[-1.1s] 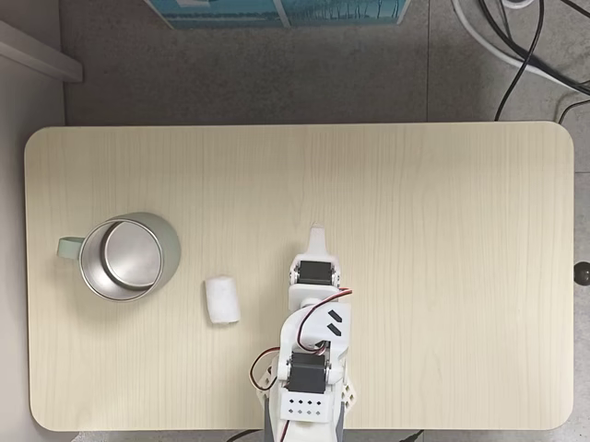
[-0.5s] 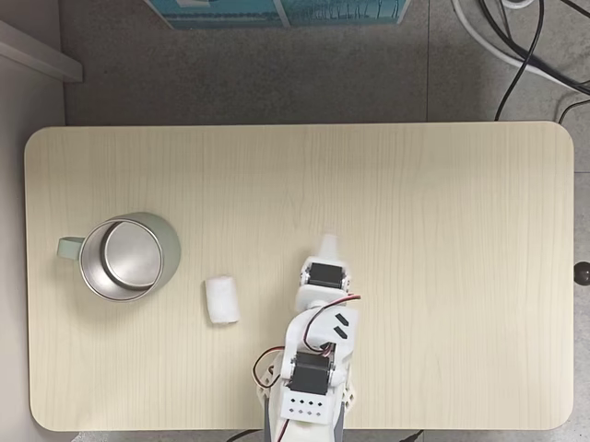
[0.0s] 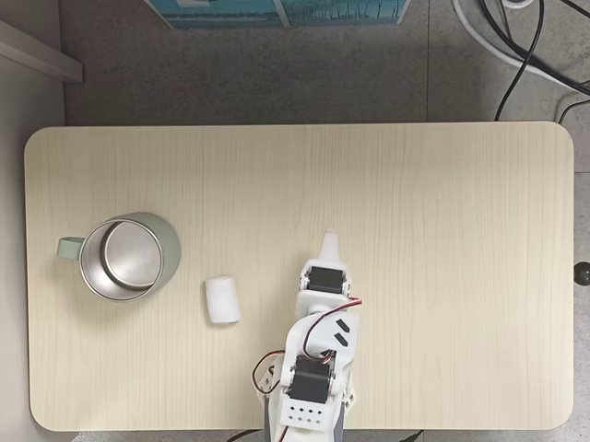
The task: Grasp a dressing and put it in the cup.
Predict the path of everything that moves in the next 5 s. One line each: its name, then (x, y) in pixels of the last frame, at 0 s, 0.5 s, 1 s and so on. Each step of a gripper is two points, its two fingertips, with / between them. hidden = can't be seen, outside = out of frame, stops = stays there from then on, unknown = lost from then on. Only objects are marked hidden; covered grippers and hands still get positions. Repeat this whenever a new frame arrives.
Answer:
white rolled gauze dressing: (222, 299) (222, 299) (222, 299) (222, 299) (222, 299) (222, 301) (219, 310) (198, 325) (137, 297) (116, 272) (111, 262)
white robot gripper: (331, 230)/(331, 227) (267, 261)/(275, 259) (232, 290)/(265, 295) (203, 308)/(242, 298) (203, 309)/(239, 299) (204, 312)/(236, 301) (207, 319)/(234, 310) (186, 333)/(212, 325) (124, 306)/(151, 298) (104, 280)/(131, 273) (88, 268)/(128, 268)

